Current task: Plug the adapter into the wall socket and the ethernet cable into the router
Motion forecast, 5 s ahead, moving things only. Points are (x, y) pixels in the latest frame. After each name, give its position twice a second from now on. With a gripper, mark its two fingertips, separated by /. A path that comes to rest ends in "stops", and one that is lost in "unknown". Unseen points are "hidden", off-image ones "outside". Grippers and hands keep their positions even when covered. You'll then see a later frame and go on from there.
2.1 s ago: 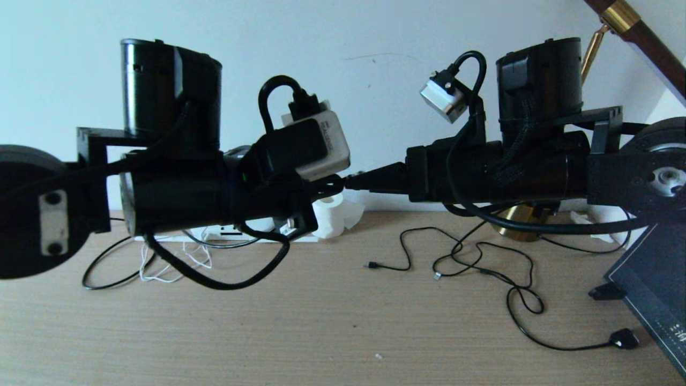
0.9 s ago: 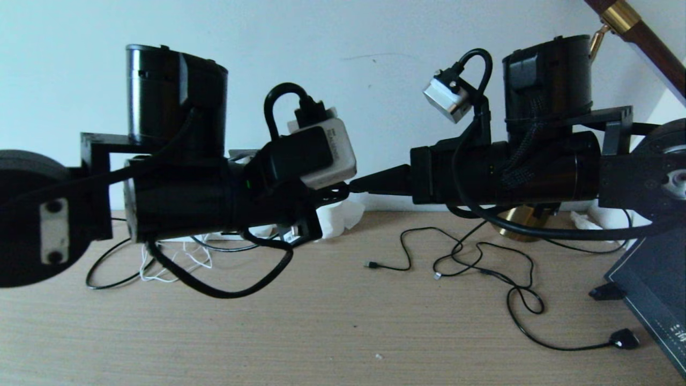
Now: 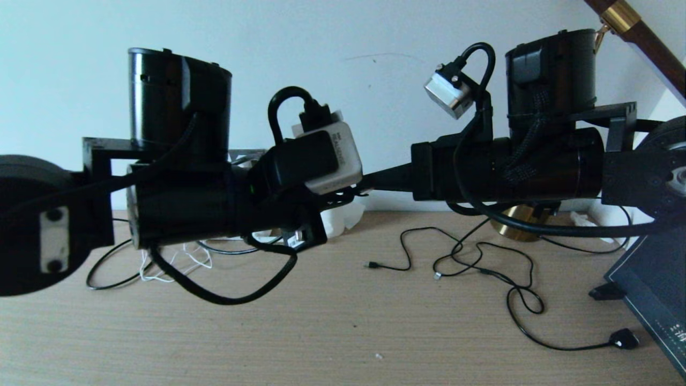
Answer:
robot's left gripper: (341, 184)/(342, 187) (342, 182)/(343, 186) (327, 165)/(343, 211) (305, 134)/(332, 198) (300, 107)/(329, 181) (310, 103)/(335, 179) (317, 93)/(341, 173) (325, 95)/(348, 177) (328, 96)/(352, 178) (336, 118)/(349, 163) (342, 144)/(343, 147)
robot's right gripper: (355, 165)/(358, 166) (355, 166)/(358, 167) (359, 170)/(363, 171) (357, 125)/(360, 130) (357, 110)/(358, 118) (363, 118)/(363, 126) (361, 121)/(361, 129) (358, 122)/(359, 129) stops

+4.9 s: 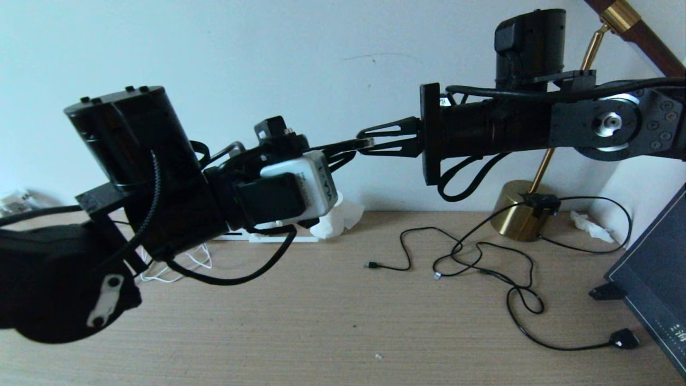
black ethernet cable: (174, 229) (174, 229) (175, 229) (174, 229) (174, 229) (171, 232) (161, 245) (147, 264) (143, 271) stops
robot's left gripper: (343, 143)/(343, 146) (340, 138)/(343, 147) (330, 113)/(347, 167) (328, 111)/(345, 163) (339, 138)/(341, 143) (340, 142)/(342, 147) (286, 182)/(289, 185) (226, 216)/(230, 216) (208, 257)/(211, 257) (207, 267)/(211, 266) (213, 258)/(216, 257)
robot's right gripper: (353, 122)/(354, 130) (353, 120)/(354, 128) (355, 120)/(356, 128) (355, 117)/(356, 125) (349, 121)/(350, 130) (341, 111)/(346, 146) (406, 106)/(418, 156) (564, 149)/(613, 154) outside outside outside

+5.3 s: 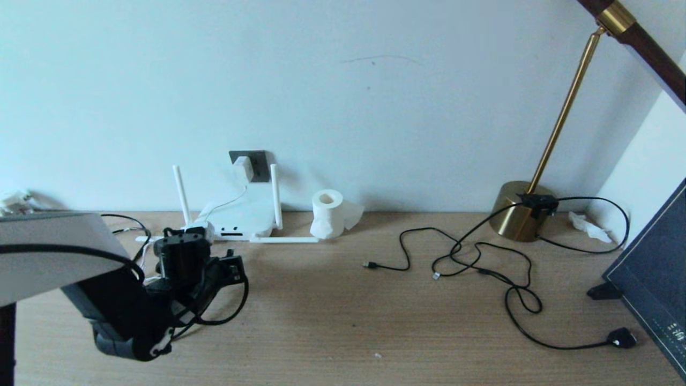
robot's left gripper: (219, 258)/(222, 257) (223, 253)/(226, 253) (224, 249)/(227, 249) (220, 246)/(223, 246) (227, 244)/(229, 244) stops

